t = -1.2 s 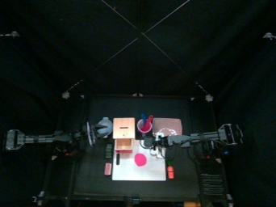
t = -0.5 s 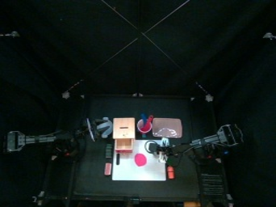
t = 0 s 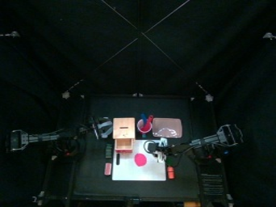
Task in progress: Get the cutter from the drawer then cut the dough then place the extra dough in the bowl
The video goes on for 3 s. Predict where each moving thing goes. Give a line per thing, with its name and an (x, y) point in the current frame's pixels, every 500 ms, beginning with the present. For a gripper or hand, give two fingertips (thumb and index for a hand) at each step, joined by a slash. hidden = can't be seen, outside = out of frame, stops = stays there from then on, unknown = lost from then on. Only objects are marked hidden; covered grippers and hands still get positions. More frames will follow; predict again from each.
wooden drawer with red front: (124, 145) (124, 145) (124, 145) (124, 145) (124, 145) (124, 143) (124, 136)
left gripper: (112, 122)/(113, 127) (107, 131)/(105, 131) (113, 120)/(111, 121) (123, 121)/(120, 121) stops
right gripper: (162, 139)/(165, 139) (146, 140)/(149, 140) (137, 143)/(139, 143) (134, 148)/(137, 148) (129, 148)/(132, 148) (128, 145)/(131, 145) (128, 140)/(131, 140)
hand on the left: outside outside (85, 205)/(89, 201) (93, 203)/(99, 196) (93, 202)/(100, 195) stops

